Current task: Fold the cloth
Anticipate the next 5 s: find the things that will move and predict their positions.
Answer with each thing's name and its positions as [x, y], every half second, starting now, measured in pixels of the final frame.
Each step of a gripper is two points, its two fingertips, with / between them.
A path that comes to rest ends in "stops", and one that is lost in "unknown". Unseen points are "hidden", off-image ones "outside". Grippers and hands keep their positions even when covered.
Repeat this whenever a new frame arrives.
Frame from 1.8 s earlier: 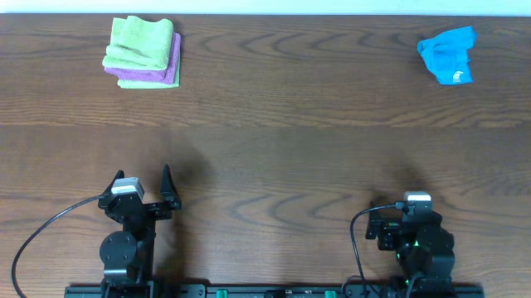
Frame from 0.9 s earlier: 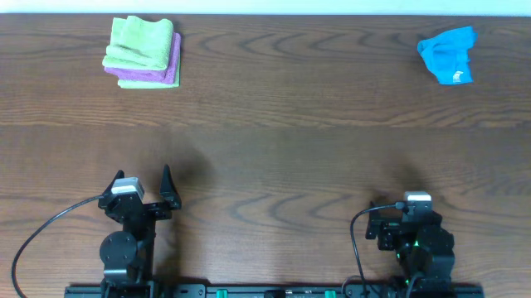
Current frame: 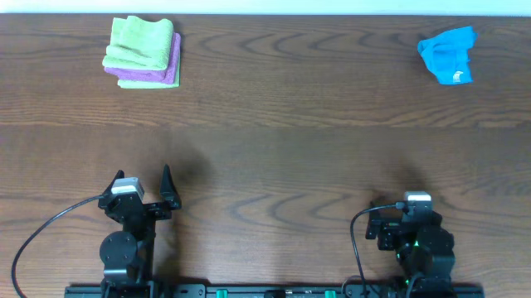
blue cloth: [448, 55] [448, 55] [448, 55] [448, 55] [448, 55] [448, 55] [448, 55] [447, 55] [423, 53] [373, 61] [334, 87]
robot's right gripper: [372, 204]/[415, 204] [373, 204]/[415, 205] [357, 202]/[390, 208] [361, 174]/[397, 178] [453, 77]/[482, 101] [446, 63]/[475, 73] [434, 62]/[456, 68] [439, 61]/[440, 61] [420, 61]/[420, 61] [351, 35]/[351, 35] [348, 16]/[348, 16]

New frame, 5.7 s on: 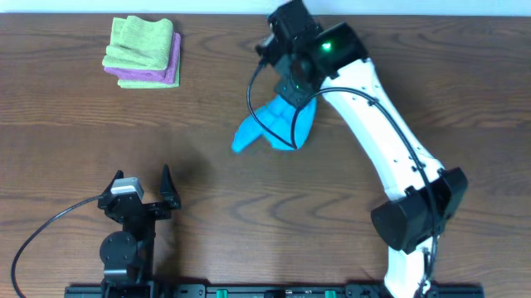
blue cloth: [279, 123] [297, 123] [315, 123] [319, 123] [319, 123] [319, 123] [319, 123] [317, 124] [308, 133] [300, 140] [300, 140]
robot's right gripper: [299, 87]/[299, 87] [386, 28]/[386, 28] [304, 114]/[330, 100] [293, 147]/[328, 128] [289, 129]/[325, 125] [293, 120]/[321, 118] [301, 115]/[326, 112] [295, 121]/[303, 121] [255, 152]/[268, 150] [243, 175]/[275, 169] [267, 192]/[297, 176]

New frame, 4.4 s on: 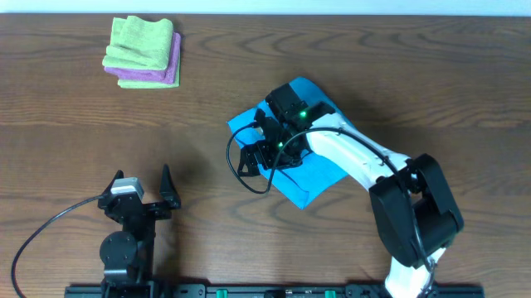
blue cloth: [300, 140] [300, 140] [299, 142] [290, 154] stops
robot's right gripper: [240, 174]/[271, 169] [266, 183]/[297, 170] [268, 202]/[294, 183] [252, 222]/[275, 203] [245, 224]/[266, 206] [235, 237]/[253, 213] [242, 195]/[267, 169] [310, 166]/[317, 167] [334, 186]/[334, 186] [343, 168]/[343, 168] [350, 177]/[350, 177]

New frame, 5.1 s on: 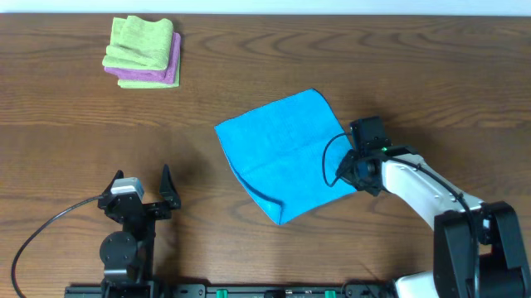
blue cloth: [290, 154] [291, 153] [289, 153] [288, 153] [289, 154] [291, 153] [305, 148] [313, 145] [314, 144] stops
robot's right gripper: [352, 178]/[352, 178] [361, 155]/[361, 155] [348, 176]/[348, 176] [353, 170]/[353, 170] [339, 178]/[339, 178] [341, 174]/[341, 174] [365, 156]/[365, 156] [369, 133]/[369, 133] [371, 121]/[371, 121] [365, 144]/[365, 144] [368, 152]/[368, 152]

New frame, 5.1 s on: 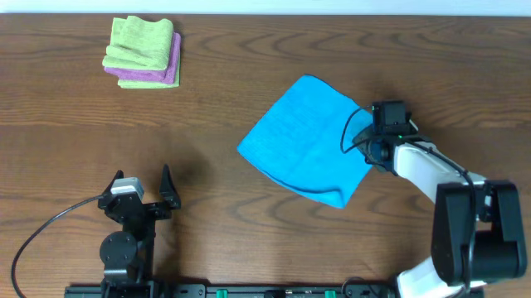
blue cloth: [314, 140] [335, 132] [345, 124] stops
robot's left gripper: [122, 171]/[165, 167] [122, 171]/[165, 167] [122, 171]/[165, 167] [122, 171]/[165, 167] [122, 171]/[165, 167] [122, 171]/[165, 167] [122, 171]/[165, 167] [156, 168]/[191, 172] [170, 137]/[205, 135] [225, 158]/[264, 159] [250, 145]/[284, 139]
robot's right gripper: [369, 147]/[369, 147] [389, 120]/[389, 120] [379, 99]/[379, 99] [382, 115]/[382, 115] [372, 106]/[407, 120] [376, 127]/[418, 139] [374, 139]/[417, 147] [374, 142]/[417, 150] [376, 137]/[419, 145] [403, 134]/[442, 154] [391, 141]/[423, 163]

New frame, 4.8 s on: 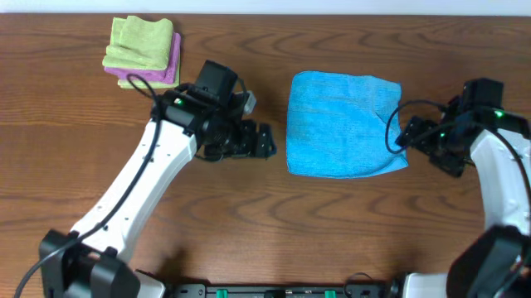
robot's left gripper: [238, 151]/[275, 150] [263, 157]/[294, 141] [272, 158]/[301, 134] [271, 167]/[303, 146] [281, 172]/[306, 157] [284, 170]/[306, 156] [288, 166]/[310, 154] [292, 163]/[302, 158] [294, 164]/[301, 160] [299, 159]/[300, 159] [294, 149]/[294, 149]
robot's right gripper: [397, 140]/[432, 161] [403, 149]/[422, 169] [414, 143]/[431, 164] [408, 141]/[426, 162] [409, 139]/[427, 159] [410, 138]/[428, 157] [410, 138]/[428, 157] [406, 136]/[424, 156] [394, 156]/[403, 169] [398, 164]/[398, 164] [394, 156]/[394, 156]

